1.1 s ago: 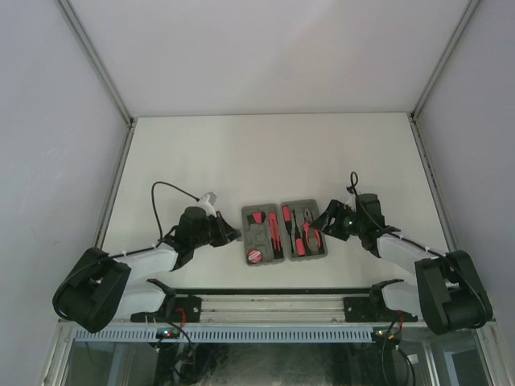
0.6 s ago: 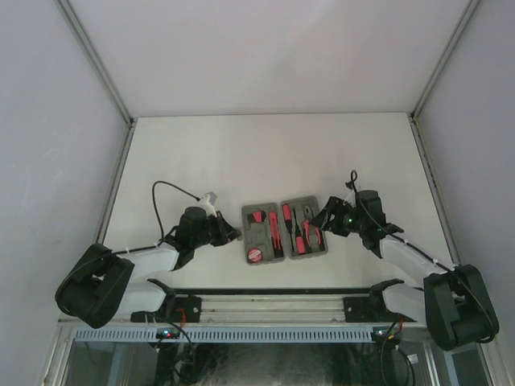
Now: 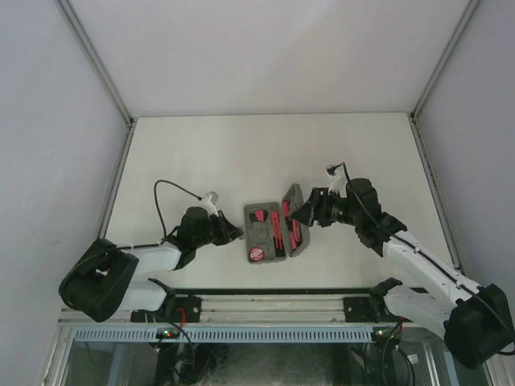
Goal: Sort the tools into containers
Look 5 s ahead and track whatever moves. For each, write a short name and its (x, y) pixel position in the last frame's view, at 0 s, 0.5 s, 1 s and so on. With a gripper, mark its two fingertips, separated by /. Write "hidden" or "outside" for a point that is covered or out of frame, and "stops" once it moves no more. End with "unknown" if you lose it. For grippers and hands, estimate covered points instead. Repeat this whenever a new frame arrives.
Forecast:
grey tool case: (277, 228) (270, 230) (267, 234) (265, 236) stops
robot's left gripper: (242, 232)/(242, 232) (243, 233)/(243, 233) (243, 234)/(243, 234) (242, 236)/(242, 236) (239, 240)/(240, 240) (230, 245)/(239, 243) (234, 243)/(247, 240) (238, 247)/(249, 244) (242, 241)/(252, 239) stops
robot's right gripper: (291, 215)/(302, 214) (272, 220)/(283, 217) (254, 227)/(264, 223) (255, 225)/(267, 222) (262, 227)/(277, 222) (267, 235)/(286, 232) (269, 236)/(284, 236) (268, 237)/(281, 238) stops

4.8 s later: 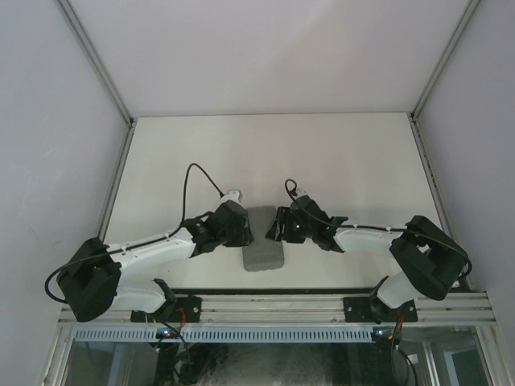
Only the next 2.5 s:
robot's left gripper: (242, 238)/(252, 238) (243, 237)/(252, 237) (244, 236)/(252, 237) (243, 232)/(251, 233) (212, 202)/(228, 203) (167, 210)/(195, 209)
robot's right gripper: (267, 236)/(279, 237) (267, 236)/(279, 237) (267, 235)/(279, 237) (268, 236)/(282, 237) (280, 213)/(305, 210) (328, 214)/(354, 212)

